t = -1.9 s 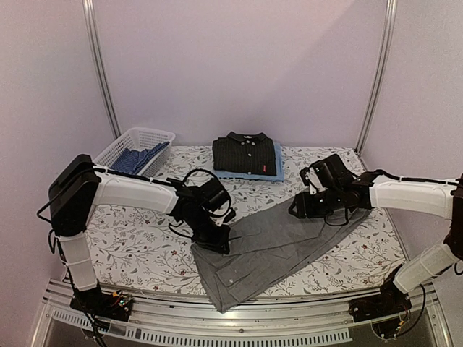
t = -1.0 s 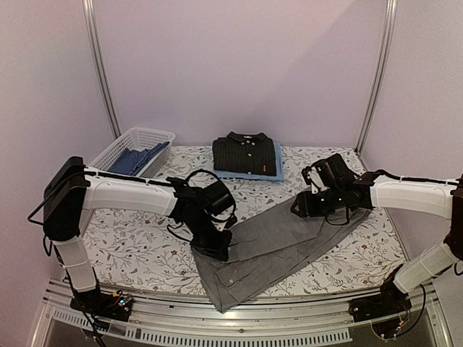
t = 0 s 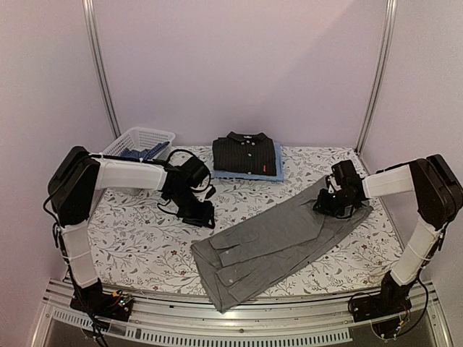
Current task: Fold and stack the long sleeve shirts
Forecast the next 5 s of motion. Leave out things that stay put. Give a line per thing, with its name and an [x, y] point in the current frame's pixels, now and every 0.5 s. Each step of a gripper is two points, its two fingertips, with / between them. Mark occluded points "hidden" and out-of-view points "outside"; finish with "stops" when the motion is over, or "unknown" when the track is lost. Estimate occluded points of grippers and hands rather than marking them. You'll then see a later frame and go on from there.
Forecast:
grey long sleeve shirt: [273, 243] [273, 243] [273, 243] [273, 243] [273, 243] [278, 237] [283, 230] [285, 227] [285, 227] [291, 230] [294, 231]
robot's left gripper: [203, 225]/[214, 227] [201, 224]/[211, 226] [202, 223]/[212, 225] [202, 227]/[213, 229] [202, 229]/[213, 231] [203, 218]/[213, 220] [206, 216]/[217, 217] [212, 223]/[221, 224] [228, 233]/[234, 234] [241, 251]/[246, 252] [236, 242]/[242, 244]
robot's right gripper: [314, 208]/[319, 210] [309, 200]/[314, 202] [309, 229]/[313, 231] [326, 217]/[331, 220] [340, 216]/[345, 219] [332, 202]/[337, 204] [331, 178]/[337, 181] [328, 171]/[334, 175] [310, 184]/[313, 186] [319, 189]/[323, 191] [318, 194]/[323, 196]

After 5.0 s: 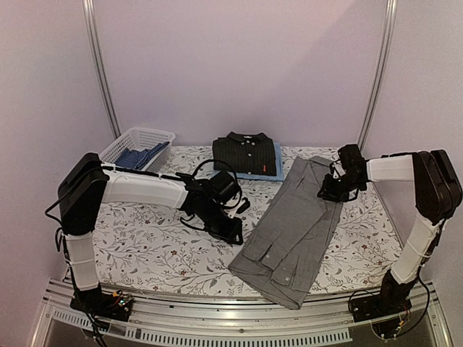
grey long sleeve shirt: [294, 231] [294, 230] [301, 227] [305, 226] [306, 225] [308, 222] [311, 220] stops
robot's left gripper: [235, 240]/[241, 242] [232, 238]/[238, 240] [240, 254]/[246, 256] [241, 233]/[248, 235] [249, 236]/[258, 238] [254, 238]/[259, 239] [257, 242]/[262, 243] [255, 234]/[261, 235] [254, 228]/[261, 229] [259, 228]/[267, 228] [263, 236]/[272, 237]
robot's right gripper: [318, 195]/[323, 197] [318, 207]/[322, 209] [327, 199]/[332, 202] [314, 216]/[324, 220] [331, 237]/[339, 242] [340, 237]/[342, 238] [343, 225]/[346, 227] [335, 228]/[344, 234] [323, 266]/[333, 272] [330, 265]/[340, 273] [335, 260]/[345, 269]

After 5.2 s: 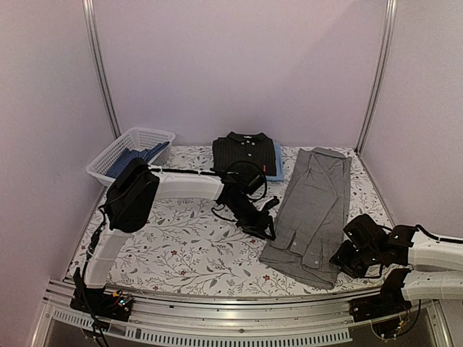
grey long sleeve shirt: [312, 219] [311, 219] [305, 222] [293, 227] [301, 212] [308, 197] [302, 200] [297, 209] [292, 226] [288, 242] [288, 239]
robot's left gripper: [265, 238]/[274, 239] [268, 244]/[271, 244] [263, 250]/[263, 250] [246, 259]/[246, 259] [253, 242]/[253, 242] [279, 194]/[279, 194] [277, 206]/[277, 206] [257, 233]/[257, 233] [245, 270]/[245, 270] [249, 247]/[249, 247] [238, 242]/[250, 239]
robot's right gripper: [331, 260]/[341, 268] [328, 262]/[334, 266] [326, 267]/[326, 267] [314, 276]/[314, 276] [316, 256]/[316, 256] [340, 218]/[340, 218] [330, 222]/[330, 222] [314, 241]/[314, 241] [294, 279]/[294, 279] [317, 276]/[317, 276] [317, 249]/[332, 258]

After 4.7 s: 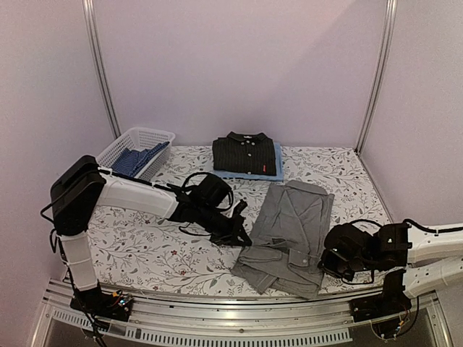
grey long sleeve shirt: [288, 239] [288, 239] [286, 240] [281, 241] [260, 245] [255, 242] stops
robot's left gripper: [249, 243]/[250, 243] [240, 219]/[252, 216] [259, 204]/[270, 202] [254, 216]/[254, 216] [223, 222]/[223, 222] [209, 214]/[222, 211] [202, 252]/[215, 253] [206, 272]/[217, 273] [219, 270]/[220, 270] [216, 243]/[216, 243] [210, 228]/[222, 224]
robot's right gripper: [319, 265]/[321, 266] [327, 226]/[342, 237] [322, 208]/[334, 217] [303, 205]/[313, 211] [279, 209]/[293, 214] [283, 224]/[299, 224] [284, 271]/[301, 266] [289, 287]/[302, 283] [291, 281]/[291, 281] [291, 239]/[292, 239] [285, 220]/[298, 221]

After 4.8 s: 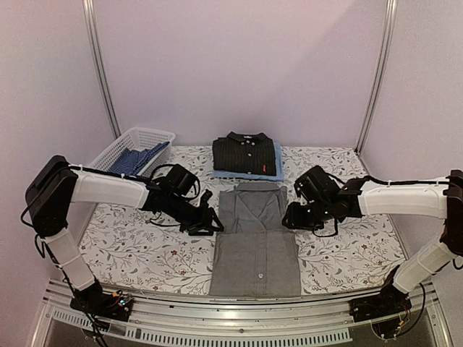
grey long sleeve shirt: [255, 241] [255, 241] [255, 241] [255, 241] [255, 241] [255, 241] [255, 241] [254, 239] [257, 221] [257, 211] [246, 239]
robot's left gripper: [213, 233]/[223, 229] [216, 224]/[223, 222] [225, 246]/[231, 245] [211, 244]/[220, 244] [198, 285]/[207, 287] [203, 292]/[211, 293] [208, 297]/[214, 298] [212, 297]/[212, 297] [222, 226]/[222, 226] [221, 198]/[221, 198] [211, 223]/[211, 223]
robot's right gripper: [284, 222]/[295, 224] [278, 230]/[286, 229] [281, 241]/[289, 241] [281, 260]/[293, 258] [294, 295]/[304, 293] [294, 295]/[302, 294] [293, 297]/[299, 297] [297, 296]/[297, 296] [293, 211]/[293, 211] [280, 190]/[280, 190] [282, 236]/[282, 236]

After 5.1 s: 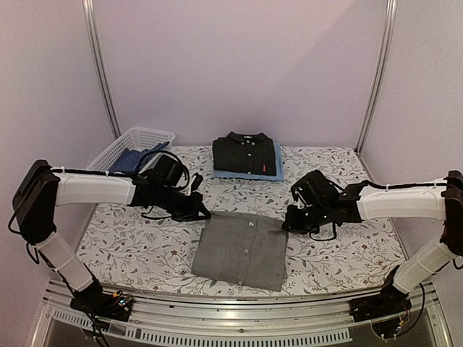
grey long sleeve shirt: [242, 250] [239, 238] [233, 236] [226, 235] [221, 235] [221, 235] [224, 236] [227, 238] [223, 241] [220, 243] [234, 241]
robot's left gripper: [209, 216]/[209, 216] [199, 214]/[199, 214] [195, 215]/[195, 215] [186, 217]/[186, 217] [175, 222]/[180, 221] [185, 211]/[191, 211] [199, 262]/[200, 262] [206, 269]/[206, 269] [193, 272]/[193, 272] [191, 276]/[191, 276] [197, 281]/[197, 281]
robot's right gripper: [284, 227]/[284, 227] [275, 208]/[275, 208] [268, 203]/[269, 203] [252, 201]/[263, 201] [222, 237]/[239, 231] [222, 221]/[237, 217] [227, 199]/[237, 199] [228, 204]/[238, 203] [238, 191]/[250, 190] [218, 213]/[228, 211] [233, 221]/[243, 220]

